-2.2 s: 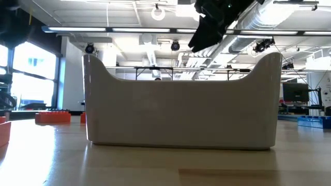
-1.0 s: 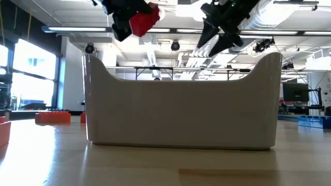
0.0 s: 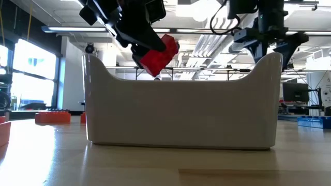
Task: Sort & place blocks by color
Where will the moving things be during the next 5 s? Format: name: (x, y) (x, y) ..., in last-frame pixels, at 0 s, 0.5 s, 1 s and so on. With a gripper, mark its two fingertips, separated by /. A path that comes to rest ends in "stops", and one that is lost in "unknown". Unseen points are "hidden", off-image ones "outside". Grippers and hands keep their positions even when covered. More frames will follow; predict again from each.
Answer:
long blue block: (315, 122) (315, 122) (315, 122) (315, 122) (315, 122) (315, 122) (314, 122) (289, 103) (256, 91) (222, 81) (188, 71)
robot's left gripper: (168, 62)/(165, 52) (169, 63)/(163, 47) (186, 26)/(184, 8) (185, 4)/outside (185, 7)/outside (185, 8)/outside (166, 34)/(168, 31) (155, 42)/(157, 42) (148, 51)/(150, 52) (142, 56)/(148, 56) (127, 65)/(135, 63)
robot's right gripper: (262, 72)/(280, 72) (277, 68)/(297, 67) (296, 64)/(317, 61) (306, 81)/(323, 77) (313, 108)/(325, 106) (311, 122)/(326, 120) (314, 129)/(323, 129) (279, 108)/(288, 110) (231, 75)/(238, 78) (203, 58)/(208, 63) (183, 71)/(187, 74)

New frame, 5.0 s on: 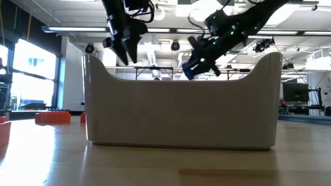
long blue block: (188, 71) (181, 78) (178, 83) (178, 83) hidden hidden hidden hidden hidden hidden hidden
long orange-red block: (53, 117) (53, 117) (53, 117) (53, 117) (53, 117) (54, 117) (64, 109) (109, 69) (145, 50) (161, 64) hidden
robot's left gripper: (127, 65)/(135, 63) (99, 77)/(107, 77) (64, 87)/(71, 90) (40, 101)/(46, 106) (48, 107)/(54, 112) (49, 121)/(53, 124) (60, 114)/(61, 115) (110, 71)/(111, 69) (154, 45)/(154, 41) (168, 71)/(168, 67) (167, 83)/(168, 80)
robot's right gripper: (183, 71)/(187, 74) (172, 82)/(176, 84) (176, 84)/(179, 86) (175, 84)/(180, 87) (174, 83)/(180, 87) (172, 72)/(178, 76) (177, 52)/(183, 58) (188, 57)/(196, 63) (197, 64)/(206, 68) (207, 71)/(217, 74) (219, 79)/(228, 81)

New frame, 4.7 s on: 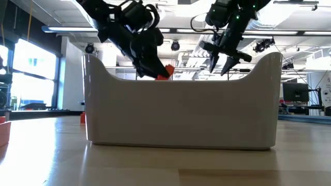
robot's left gripper: (167, 80)/(168, 77) (166, 84)/(169, 80) (171, 66)/(175, 60) (177, 43)/(182, 36) (177, 44)/(181, 37) (177, 44)/(181, 37) (177, 44)/(181, 37) (177, 44)/(181, 37) (177, 44)/(181, 37) (163, 55)/(168, 49) (132, 54)/(135, 53)
robot's right gripper: (211, 73)/(220, 75) (223, 84)/(232, 86) (232, 101)/(240, 101) (236, 108)/(245, 108) (237, 109)/(246, 108) (237, 109)/(247, 108) (237, 113)/(248, 112) (240, 117)/(250, 115) (243, 117)/(249, 116) (242, 109)/(246, 108) (208, 77)/(212, 78)

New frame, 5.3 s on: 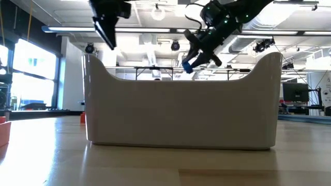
large red block: hidden hidden hidden hidden hidden hidden hidden hidden (8, 107) (72, 62) (124, 28)
robot's left gripper: (113, 50)/(115, 47) (95, 62)/(94, 58) (82, 72)/(82, 68) (58, 69)/(62, 65) (13, 56)/(25, 48) outside/(6, 47) outside outside outside (78, 66)/(81, 62) (139, 27)/(139, 18)
robot's right gripper: (185, 64)/(189, 67) (178, 82)/(182, 84) (175, 82)/(183, 86) (171, 79)/(180, 86) (169, 65)/(177, 74) (168, 59)/(175, 69) (169, 61)/(176, 71) (171, 63)/(178, 73) (179, 55)/(185, 65) (193, 35)/(200, 49) (222, 49)/(234, 60)

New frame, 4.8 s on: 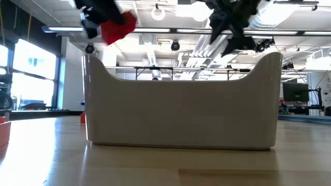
large red block: (118, 28) (135, 27) (145, 33) hidden hidden hidden hidden hidden hidden hidden hidden
robot's left gripper: (123, 37)/(123, 29) (149, 21)/(144, 11) (158, 43)/(152, 32) (160, 47)/(152, 32) (158, 31)/(152, 14) (137, 25)/(137, 22) (114, 60)/(116, 58) (102, 85)/(102, 83) (100, 99)/(93, 98) (96, 111)/(89, 111) (92, 121)/(87, 123)
robot's right gripper: (210, 45)/(220, 57) (242, 57)/(258, 63) (281, 56)/(299, 59) (291, 53)/(306, 56) (283, 58)/(298, 59) (271, 62)/(288, 62) (258, 64)/(274, 65) (249, 69)/(263, 69) (249, 72)/(261, 72) stops

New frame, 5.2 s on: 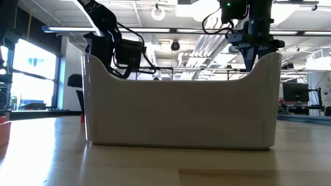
small orange-red block: (87, 118) (115, 88) (152, 58) (164, 61) hidden hidden hidden hidden hidden hidden hidden
robot's left gripper: (91, 120)/(88, 121) (104, 105)/(102, 105) (157, 57)/(159, 54) (170, 75)/(172, 72) (170, 85)/(174, 81) (176, 65)/(181, 58) (177, 43)/(180, 37) (171, 48)/(174, 43) (156, 54)/(157, 51) (135, 52)/(135, 52) (124, 51)/(125, 52)
robot's right gripper: (249, 72)/(260, 73) (240, 74)/(250, 74) (237, 75)/(247, 77) (238, 90)/(248, 90) (247, 97)/(257, 98) (255, 105)/(266, 105) (259, 115)/(271, 114) (261, 118)/(268, 117) (263, 110)/(267, 109) (240, 81)/(245, 82) (204, 46)/(208, 52)

